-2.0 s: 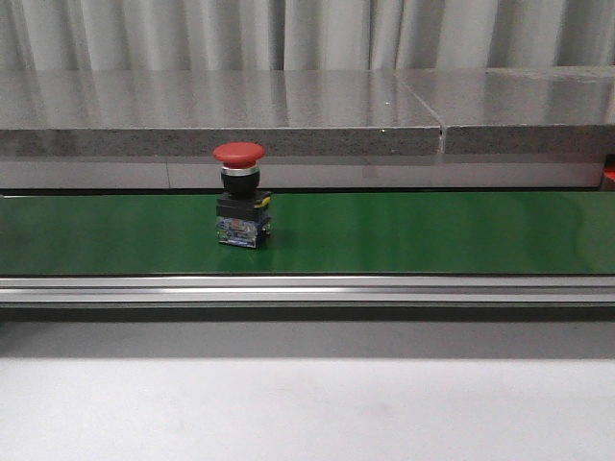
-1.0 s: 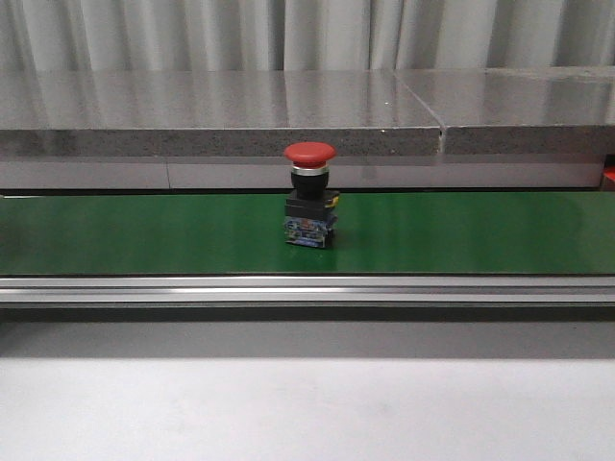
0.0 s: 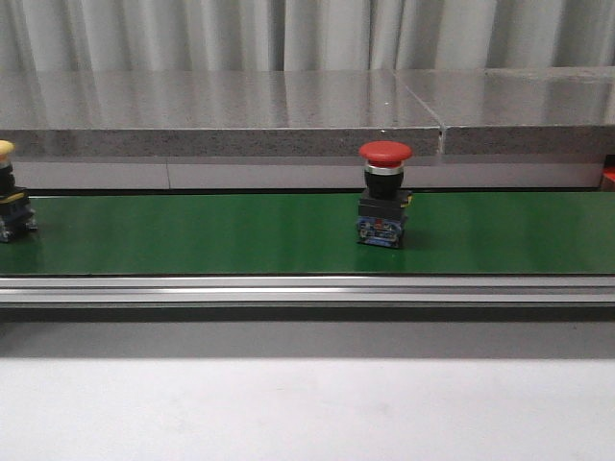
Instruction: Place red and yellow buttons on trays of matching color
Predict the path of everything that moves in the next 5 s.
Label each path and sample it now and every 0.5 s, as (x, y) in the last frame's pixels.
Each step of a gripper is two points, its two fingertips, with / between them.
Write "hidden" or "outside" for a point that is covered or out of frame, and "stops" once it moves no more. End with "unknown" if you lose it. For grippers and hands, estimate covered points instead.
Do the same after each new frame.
red push button: (384, 195) (421, 194) (461, 194) (498, 194) (530, 191) (563, 188) hidden hidden hidden hidden hidden
yellow push button: (3, 192) (32, 191) (66, 190) (99, 190) (134, 190) (168, 189) (202, 189) (237, 189) (272, 189) (307, 188) (340, 188)
robot's right gripper: outside outside outside outside (538, 159)/(603, 160) (535, 174)/(567, 175) outside outside outside outside outside

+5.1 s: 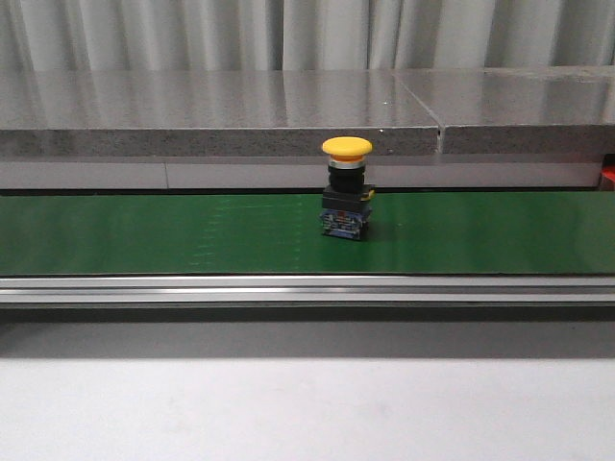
yellow push button: (347, 188) (378, 188) (414, 188) (451, 187) (486, 187) (523, 187) (557, 186) (603, 152) hidden hidden hidden
robot's right gripper: outside outside outside outside (566, 113)/outside (516, 166)/(566, 172) (525, 174)/(551, 176) (583, 132)/outside outside outside outside

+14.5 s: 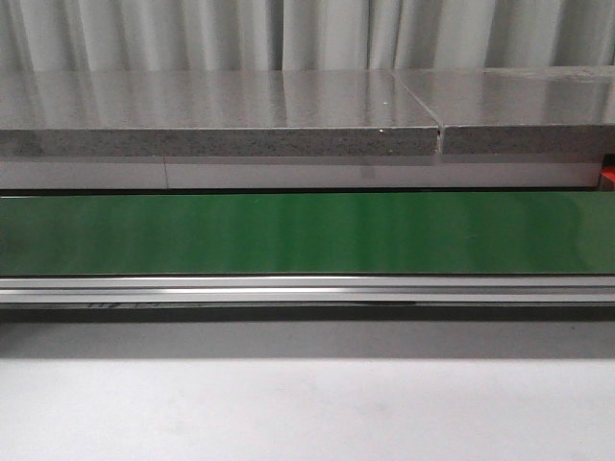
red push button: hidden hidden hidden (4, 205) (27, 199) (49, 194) (76, 190) (113, 189) (148, 189) (182, 189) (216, 189)

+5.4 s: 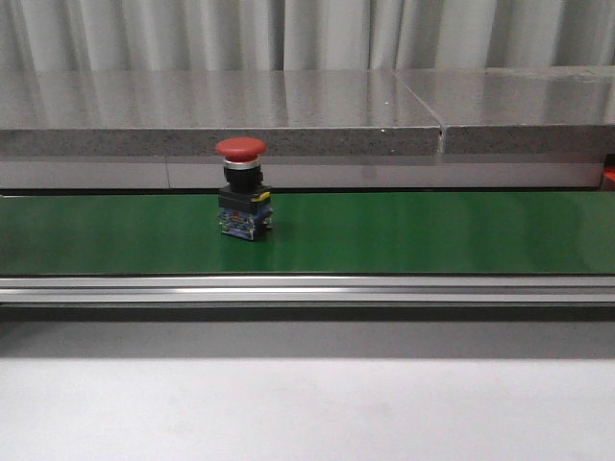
red push button: (244, 188) (279, 188) (315, 188) (350, 188) (382, 188) (416, 187) (450, 187) (487, 187) (523, 187) (561, 186) (595, 141)
yellow push button: hidden hidden hidden hidden (7, 192) (35, 191) (66, 190) (100, 189) (135, 189) (170, 189) (203, 189)
robot's right gripper: outside outside outside outside outside outside outside outside outside (539, 151)/(604, 155) (577, 119)/(612, 123)

